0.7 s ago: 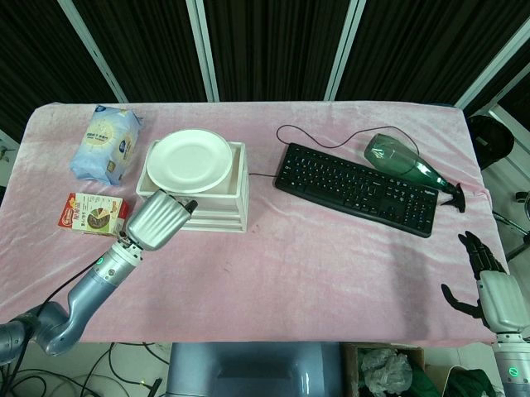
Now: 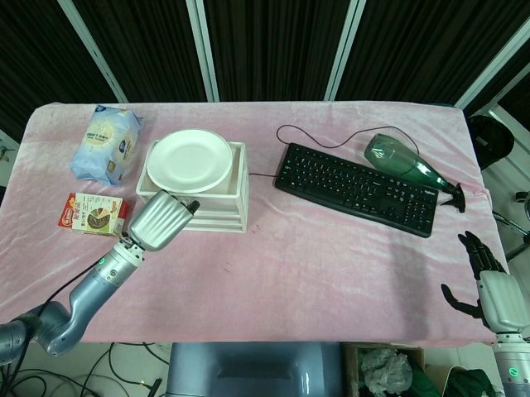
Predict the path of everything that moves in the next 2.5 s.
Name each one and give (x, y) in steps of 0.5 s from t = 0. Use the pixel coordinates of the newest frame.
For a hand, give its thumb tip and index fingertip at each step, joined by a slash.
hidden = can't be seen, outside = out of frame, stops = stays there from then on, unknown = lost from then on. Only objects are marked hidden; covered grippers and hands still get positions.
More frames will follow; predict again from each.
left robot hand: (198, 203)/(183, 209) (196, 203)/(181, 209) (192, 202)/(176, 210) (189, 200)/(169, 210) (142, 236)/(146, 213) (74, 281)/(68, 228)

